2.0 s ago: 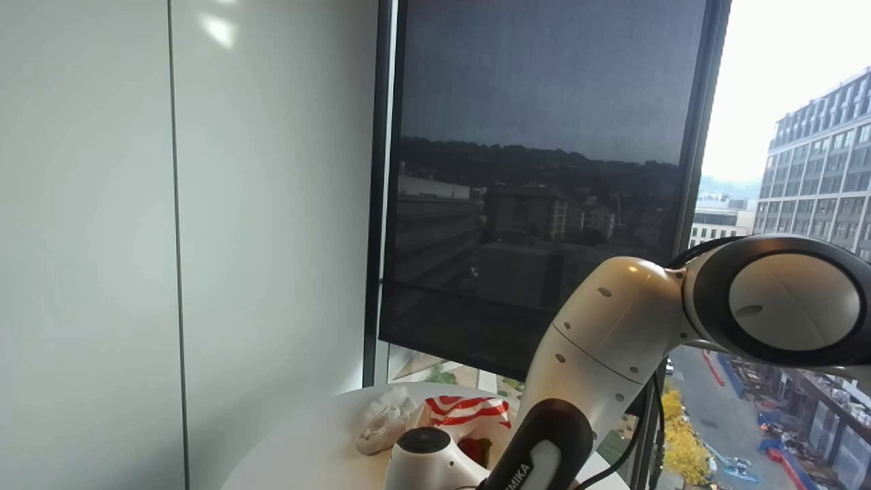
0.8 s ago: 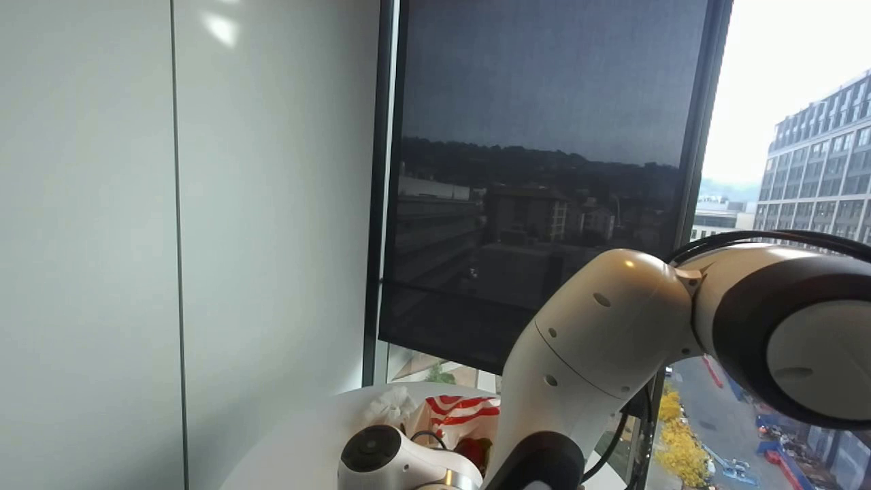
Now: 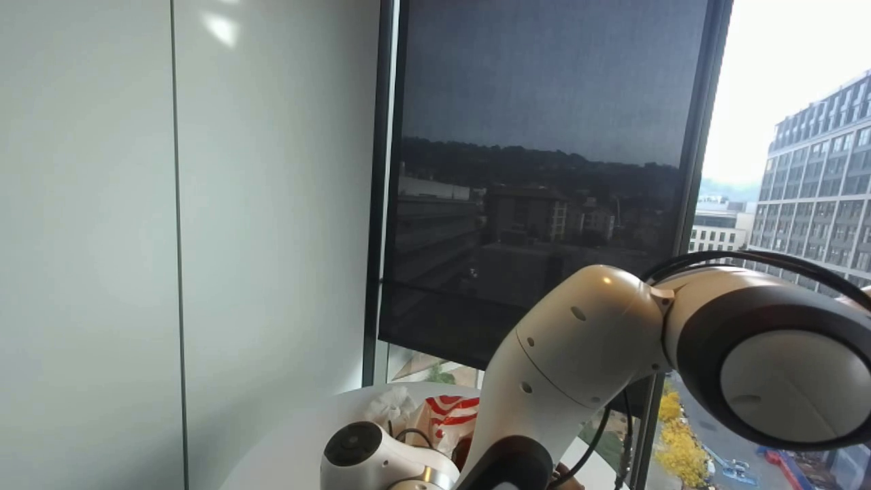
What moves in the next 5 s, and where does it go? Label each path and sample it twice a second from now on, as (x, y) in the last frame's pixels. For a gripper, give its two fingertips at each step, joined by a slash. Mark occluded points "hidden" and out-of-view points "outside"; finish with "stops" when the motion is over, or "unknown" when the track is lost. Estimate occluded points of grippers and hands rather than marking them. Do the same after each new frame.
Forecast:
pink cloth: hidden hidden hidden (411, 482) (422, 476) (442, 466) (458, 462) (485, 466) stops
gripper: outside outside outside outside (453, 454)/(449, 457) (459, 450)/(454, 452) (482, 441)/(477, 443) (505, 452)/(500, 453) (506, 444)/(501, 447) (496, 430)/(491, 432) (498, 450)/(494, 453)

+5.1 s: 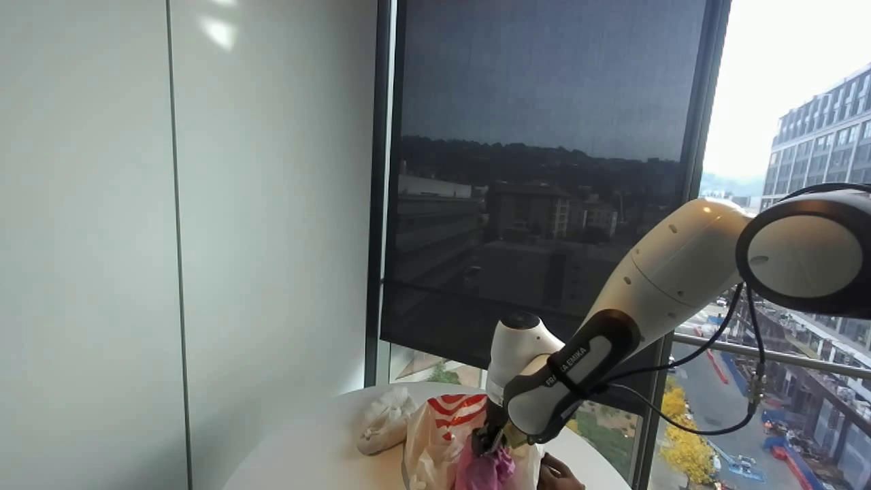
gripper: (498, 452)/(493, 455) (496, 452)/(492, 455) (492, 452)/(488, 455) (494, 463)/(489, 467) (496, 422)/(477, 439) (474, 442)/(445, 467) outside outside outside outside outside

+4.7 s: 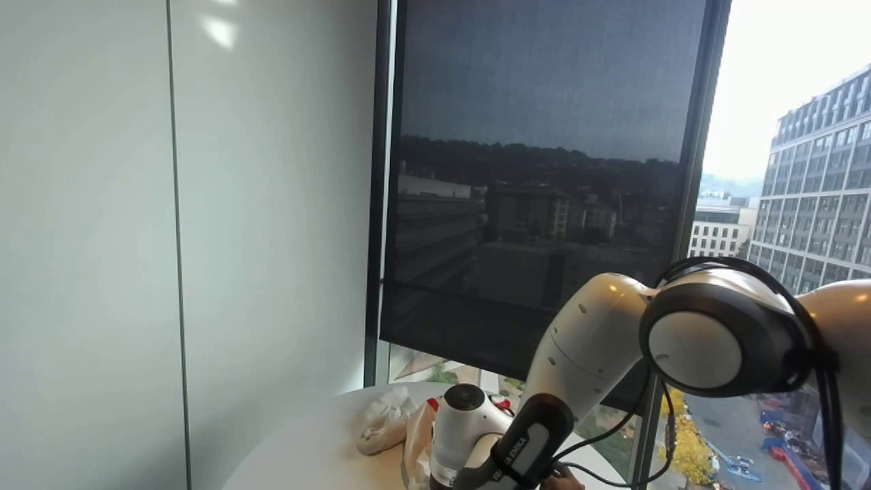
pink cloth: hidden hidden hidden hidden (485, 479) (472, 477) (460, 474) (450, 472) (446, 471) (447, 475) (447, 479)
white and red plastic bag: (472, 448) (472, 448) (472, 448) (472, 448) (471, 448) (465, 450) (460, 452) (454, 454) (449, 456) stops
gripper: outside outside outside outside outside outside outside (402, 459)/(398, 454) (406, 461)/(401, 456) (420, 480)/(399, 474) (463, 455)/(431, 458)

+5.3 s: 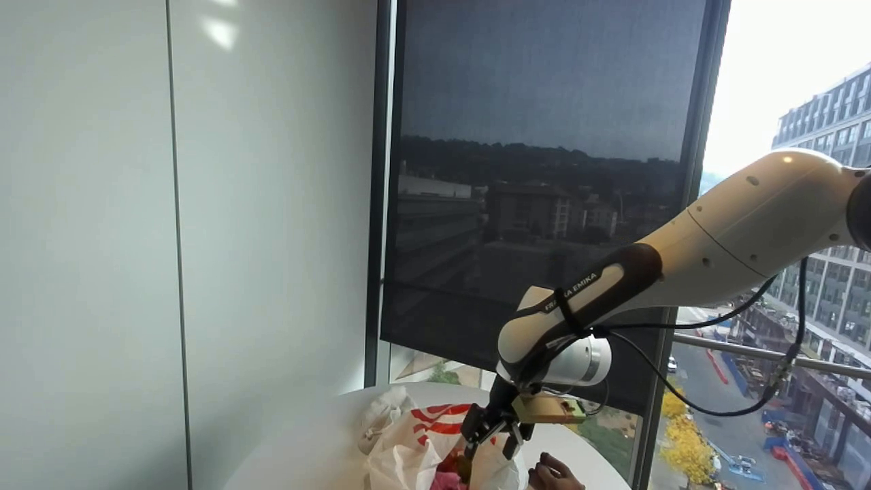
brown plush toy: (558, 479) (558, 479) (558, 479) (558, 479) (558, 479) (562, 471) (557, 457) (524, 438) (492, 420) (481, 435) (474, 454)
gripper: (505, 455)/(470, 458) (560, 473)/(520, 469) outside/(553, 487) outside outside outside (573, 477)/(565, 478) (561, 419)/(554, 421) (500, 394)/(492, 396) (468, 445)/(461, 448) (471, 480)/(464, 483)

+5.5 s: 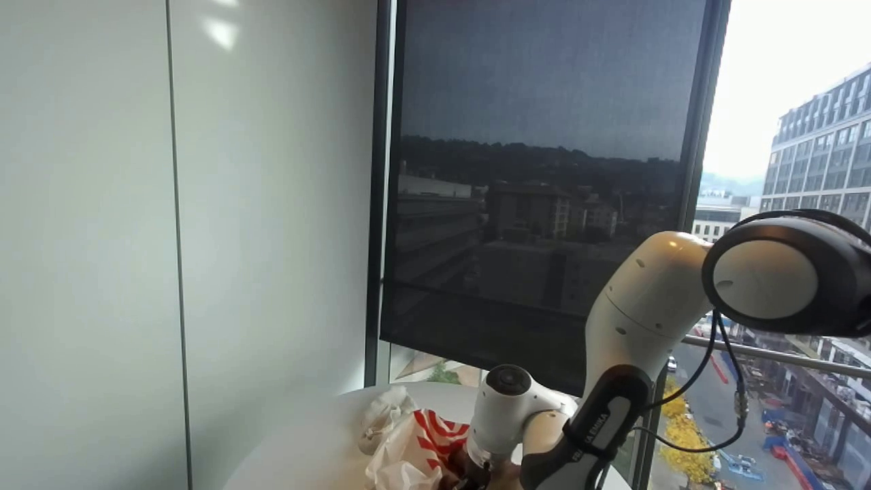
white and red plastic bag: (442, 459) (442, 459) (442, 459) (442, 459) (437, 455) (427, 451) stops
gripper: outside outside outside outside outside (463, 469)/(458, 472) outside (469, 476)/(450, 486) (489, 447)/(457, 467) (536, 488)/outside outside

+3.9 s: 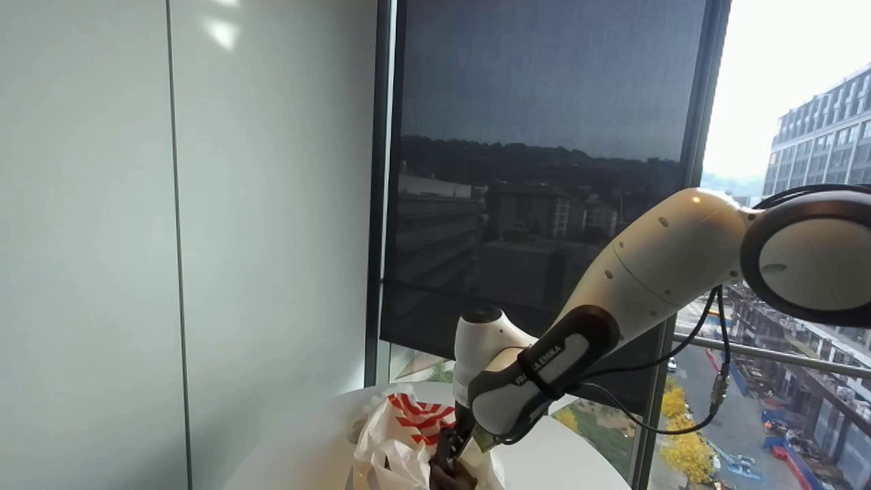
small yellow and red toy: hidden hidden hidden hidden hidden hidden (470, 478) (458, 468) (445, 469) stops
gripper: (485, 446)/(453, 466) (530, 482)/outside outside outside outside outside (476, 464)/(460, 475) (461, 451)/(445, 464) (466, 436)/(440, 460) (487, 471)/outside outside

